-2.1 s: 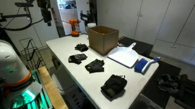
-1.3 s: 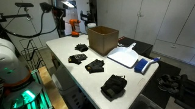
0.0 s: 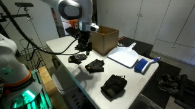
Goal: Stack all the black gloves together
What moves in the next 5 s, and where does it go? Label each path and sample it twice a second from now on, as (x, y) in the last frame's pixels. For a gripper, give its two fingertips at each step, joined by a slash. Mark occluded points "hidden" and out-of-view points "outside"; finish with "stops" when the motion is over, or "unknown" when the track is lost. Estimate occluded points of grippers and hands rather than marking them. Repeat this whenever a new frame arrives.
black fingerless glove: (95, 66) (95, 66) (95, 66) (94, 65) (89, 60) (84, 55) (81, 51) (81, 50) (80, 51) (80, 54) (79, 56)
gripper: (88, 55)/(82, 50) (94, 64)/(88, 59) (97, 68)/(91, 63) (96, 68)/(94, 66) (92, 65)/(92, 65) (84, 54)/(84, 53) (81, 50)/(81, 50) (81, 50)/(81, 50) (80, 53)/(80, 53) (77, 55)/(77, 54) (80, 55)/(79, 52)

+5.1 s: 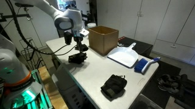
black padded glove: (82, 48) (82, 48) (82, 48) (82, 48) (82, 48) (81, 48) (83, 46) (87, 45) (92, 45) (97, 47) (101, 54)
gripper: (81, 53)/(79, 49) (87, 53)/(82, 49) (85, 49)/(80, 44) (86, 49)/(81, 44) (85, 49)/(81, 46) (84, 49)/(84, 49) (83, 45)/(82, 45) (86, 40)/(86, 39) (88, 41)/(88, 41) (91, 41)/(91, 41) (98, 48)/(98, 48)

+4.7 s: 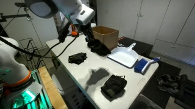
black padded glove: (99, 48) (103, 57) (111, 61) (112, 73) (113, 81) stops
gripper: (94, 42)/(94, 42) (99, 52)/(99, 52) (107, 57)/(107, 57) (108, 69)/(108, 68) (109, 83)/(109, 82) (110, 91)/(111, 85) (116, 94)/(116, 78) (119, 87)/(116, 71) (116, 87)/(109, 73) (122, 84)/(111, 72) (121, 89)/(111, 77)

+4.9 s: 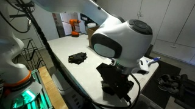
black padded glove: (113, 82) (111, 80) (109, 79) (99, 61) (93, 53) (89, 53) (80, 52) (74, 53) (75, 55) stops
black glove with olive strap: (114, 86) (112, 84) (109, 81) (100, 64) (93, 55) (89, 55) (80, 54) (75, 55) (75, 57) stops
gripper: (122, 89)/(111, 77) (117, 88)/(110, 80) (111, 81)/(109, 79) (102, 62)/(101, 61) (94, 52)/(93, 51) (93, 53)/(92, 52) (79, 50)/(78, 49) (75, 51)/(75, 50) (76, 55)/(76, 54) (78, 59)/(75, 54) (78, 60)/(75, 54)

